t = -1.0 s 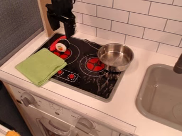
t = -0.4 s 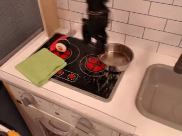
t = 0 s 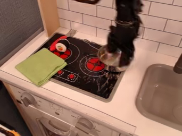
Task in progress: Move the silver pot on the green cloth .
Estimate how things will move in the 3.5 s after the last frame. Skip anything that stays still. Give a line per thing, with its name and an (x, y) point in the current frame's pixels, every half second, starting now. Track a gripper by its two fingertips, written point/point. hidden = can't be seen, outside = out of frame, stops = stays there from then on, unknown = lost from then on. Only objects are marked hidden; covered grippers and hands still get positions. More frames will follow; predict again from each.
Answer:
silver pot: (114, 56) (114, 56) (112, 57) (87, 54) (49, 49) (27, 55) (28, 61) (34, 64)
black robot gripper: (111, 52)/(123, 66) (117, 64)/(124, 76) (116, 70)/(120, 75) (91, 67)/(94, 71) (52, 62)/(54, 65) (29, 67)/(31, 71) (31, 74)/(33, 78) (36, 76)/(39, 80)

